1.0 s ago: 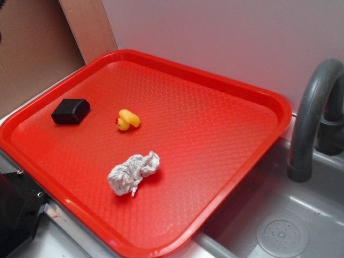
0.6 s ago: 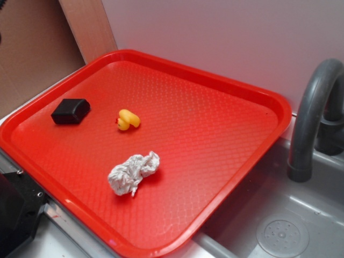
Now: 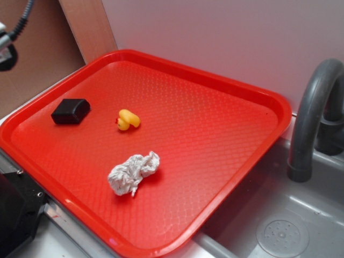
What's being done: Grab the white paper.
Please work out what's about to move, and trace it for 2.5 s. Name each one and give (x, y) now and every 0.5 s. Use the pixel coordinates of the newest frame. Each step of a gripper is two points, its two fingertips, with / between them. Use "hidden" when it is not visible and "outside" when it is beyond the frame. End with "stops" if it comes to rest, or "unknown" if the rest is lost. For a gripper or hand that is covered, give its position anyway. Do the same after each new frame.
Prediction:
crumpled white paper: (133, 173) (133, 173) (133, 173) (133, 173) (118, 156) (81, 111)
black robot gripper: (0, 40)/(3, 69) (22, 103)/(50, 132) (66, 140)/(99, 166) (104, 159)/(135, 182) (102, 151)/(128, 171) (68, 107)/(89, 123)

